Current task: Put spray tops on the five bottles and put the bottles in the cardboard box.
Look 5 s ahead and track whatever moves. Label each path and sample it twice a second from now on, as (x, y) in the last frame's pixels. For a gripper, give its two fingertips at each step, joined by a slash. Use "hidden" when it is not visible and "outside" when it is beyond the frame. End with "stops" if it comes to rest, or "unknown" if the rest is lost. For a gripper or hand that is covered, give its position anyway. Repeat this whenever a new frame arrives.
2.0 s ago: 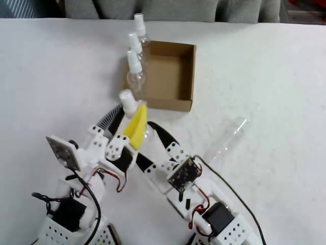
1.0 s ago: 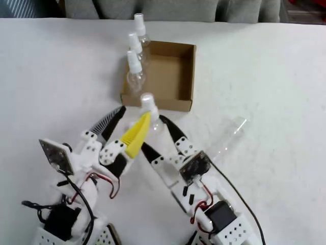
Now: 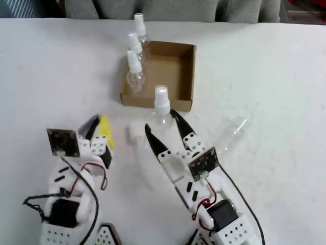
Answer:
clear plastic bottle: (162, 129) (168, 122) (172, 109) (177, 96) (181, 84) (181, 73) (181, 62) (180, 51) (179, 46) (183, 46) (183, 46)
white spray top: (162, 102) (170, 97) (176, 83) (182, 70) (187, 58) (187, 51) (187, 39) (187, 28) (185, 22) (190, 22) (189, 22)
left gripper: (98, 115)/(105, 115) (94, 138)/(100, 138) (95, 142)/(102, 143) (97, 147)/(103, 147) (98, 150)/(104, 151) stops
right gripper: (146, 124)/(171, 110) (152, 117)/(178, 104) (158, 102)/(184, 91) (164, 87)/(190, 77) (169, 73)/(194, 65) (170, 63)/(194, 55) (169, 51)/(193, 45) (169, 41)/(192, 35) (169, 36)/(191, 30) (174, 36)/(195, 30) (174, 36)/(194, 31)

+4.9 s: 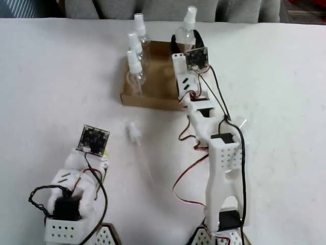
clear plastic bottle: (183, 45) (183, 50) (183, 51) (184, 51) (185, 52) (185, 53) (185, 53) stops
white spray top: (190, 21) (187, 26) (187, 27) (188, 27) (189, 28) (191, 30) (191, 30) (190, 31) (188, 32) stops
right gripper: (174, 35)/(195, 30) (174, 40)/(194, 34) (174, 41)/(194, 35) (175, 41)/(195, 35) (175, 42)/(198, 36) (176, 43)/(201, 37) (175, 45)/(203, 38) (175, 47)/(205, 40) (174, 51)/(209, 45) (174, 52)/(213, 47) (178, 60)/(218, 54)

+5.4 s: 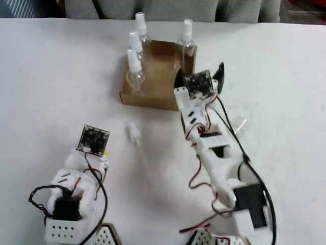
left gripper: (98, 150)/(104, 151) (98, 150)/(104, 151) (98, 150)/(104, 151) (96, 150)/(102, 150) (92, 149)/(98, 149) stops
right gripper: (180, 69)/(223, 62) (191, 104)/(233, 102) (204, 124)/(247, 126) (220, 131)/(257, 137) (238, 137)/(267, 147) (238, 141)/(266, 152) (236, 145)/(263, 155) (233, 149)/(260, 157) (243, 149)/(269, 157) (254, 149)/(279, 157) (244, 157)/(268, 153)

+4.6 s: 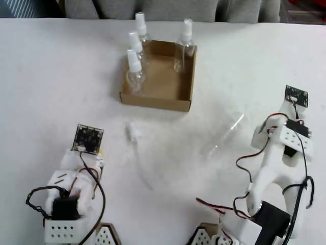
clear plastic bottle: (224, 135) (224, 135) (224, 135) (224, 135) (224, 135) (224, 135) (209, 139) (190, 143) (172, 148) (164, 149) (165, 154)
right gripper: (256, 149)/(281, 157) (238, 160)/(261, 152) (237, 171)/(243, 148) (236, 166)/(236, 143) (234, 158)/(230, 137) (231, 149)/(224, 131) (211, 148)/(210, 133) (187, 150)/(195, 137) (163, 151)/(180, 141) (154, 152)/(173, 143) (155, 155)/(173, 145)

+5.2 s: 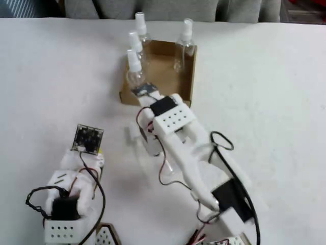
left gripper: (93, 149)/(99, 149) (93, 149)/(99, 149) (93, 149)/(99, 149) (91, 147)/(102, 145) (90, 149)/(100, 147) (89, 151)/(97, 150) (88, 152)/(96, 151) (87, 153)/(95, 152) (85, 153)/(92, 151) (82, 149)/(89, 148) (77, 143)/(84, 141)
right gripper: (156, 156)/(174, 146) (148, 143)/(167, 134) (143, 142)/(162, 132) (143, 144)/(163, 133) (144, 145)/(164, 135) (146, 145)/(166, 135) (148, 144)/(168, 134) (151, 143)/(170, 133) (154, 143)/(174, 133) (153, 143)/(172, 133) (149, 144)/(167, 133)

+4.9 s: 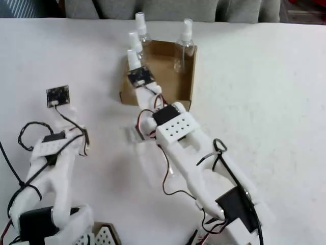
white spray top: (137, 141) (137, 141) (137, 141) (137, 141) (135, 142) (133, 147) (159, 145) (184, 143) (199, 141) stops
left gripper: (77, 143)/(84, 141) (76, 143)/(83, 141) (75, 143)/(83, 141) (75, 143)/(83, 141) (75, 143)/(83, 141) (75, 143)/(83, 141) (81, 144)/(89, 143) (88, 145)/(95, 145) (105, 149)/(113, 149) (129, 138)/(136, 137) (144, 132)/(150, 130)
right gripper: (150, 144)/(169, 133) (144, 146)/(159, 134) (138, 148)/(151, 134) (133, 147)/(145, 135) (130, 140)/(138, 133) (128, 146)/(135, 139) (154, 142)/(163, 136) (181, 137)/(190, 134) (197, 135)/(206, 133) stops

